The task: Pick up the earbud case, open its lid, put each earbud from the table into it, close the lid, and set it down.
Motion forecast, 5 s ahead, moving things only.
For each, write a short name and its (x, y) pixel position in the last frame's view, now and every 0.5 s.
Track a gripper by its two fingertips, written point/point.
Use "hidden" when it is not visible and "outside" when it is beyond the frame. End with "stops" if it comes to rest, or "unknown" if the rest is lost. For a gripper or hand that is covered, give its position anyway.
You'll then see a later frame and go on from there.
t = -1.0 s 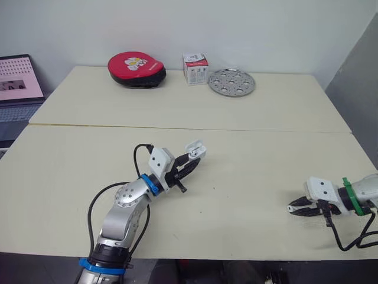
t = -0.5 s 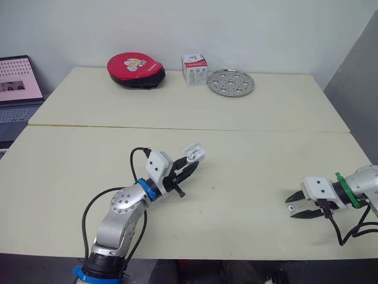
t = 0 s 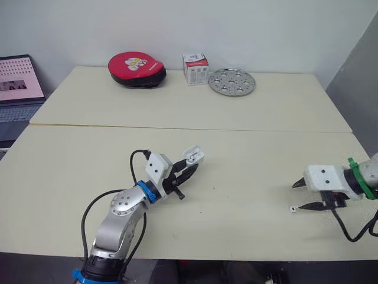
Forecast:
white earbud case: (194, 155) (195, 155) (198, 153) (200, 149) (202, 147) (204, 146) (205, 149) (211, 154) (232, 182) (235, 191) (222, 175)
white earbud: (292, 209) (292, 209) (276, 194) (235, 158) (215, 142) (209, 140) (209, 146) (215, 154) (237, 184) hidden hidden
white earbud: (191, 159) (193, 159) (195, 157) (198, 153) (200, 150) (201, 149) (203, 153) (207, 157) (227, 185) hidden hidden
left gripper: (191, 159)/(198, 164) (193, 158)/(201, 163) (195, 156)/(202, 162) (197, 152)/(205, 157) (199, 150)/(207, 155) (202, 149)/(210, 154) (203, 151)/(211, 157) (207, 156)/(214, 163) (228, 183)/(232, 194) (233, 188)/(236, 199) (221, 173)/(224, 179)
right gripper: (292, 188)/(298, 208) (291, 198)/(294, 214) (275, 190)/(275, 199) (233, 153)/(232, 162) (214, 137)/(211, 145) (209, 135)/(205, 141) (215, 138)/(210, 147) (237, 138)/(230, 151) (241, 163)/(240, 167) (242, 190)/(242, 193) (246, 184)/(246, 187)

